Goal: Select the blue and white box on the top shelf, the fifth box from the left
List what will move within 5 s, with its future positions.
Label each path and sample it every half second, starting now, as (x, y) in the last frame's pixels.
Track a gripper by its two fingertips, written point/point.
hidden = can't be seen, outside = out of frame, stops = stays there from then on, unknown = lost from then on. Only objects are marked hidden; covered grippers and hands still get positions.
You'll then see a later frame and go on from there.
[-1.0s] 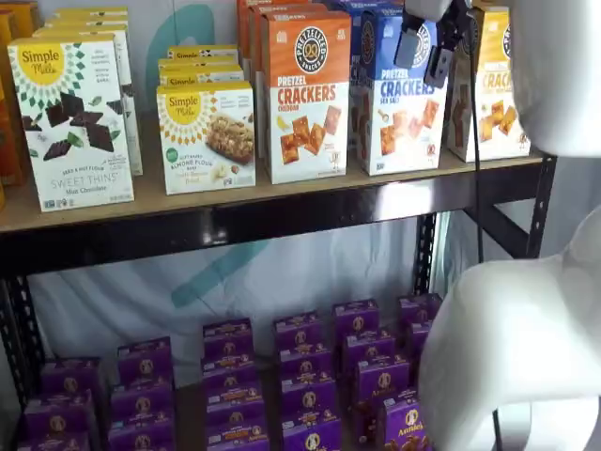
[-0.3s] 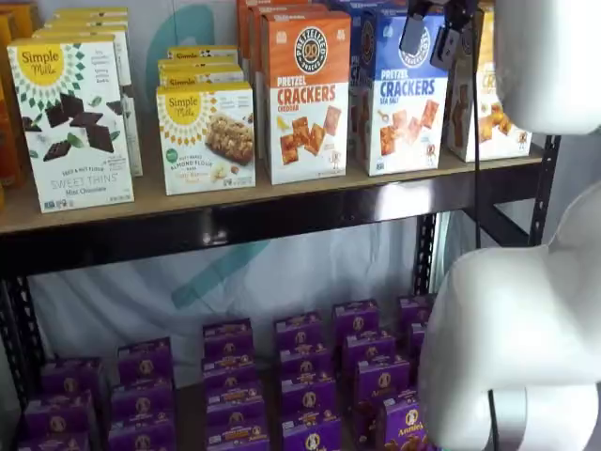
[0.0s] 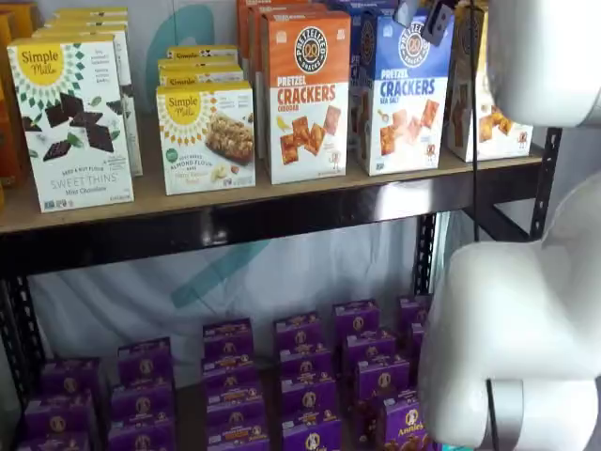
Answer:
blue and white pretzel crackers box: (404, 91) (404, 91) (404, 91) (404, 91) (404, 91) (405, 91) (406, 91) (407, 91) (407, 91) (412, 90) (423, 85)
robot gripper: (401, 23)/(430, 42) (393, 1)/(414, 13) (395, 5)/(408, 22) (401, 16)/(412, 35) (408, 30)/(420, 49) (412, 37)/(425, 55) (412, 39)/(424, 56) (411, 41)/(421, 56) (409, 43)/(418, 56) (413, 41)/(424, 54) (424, 33)/(435, 44)

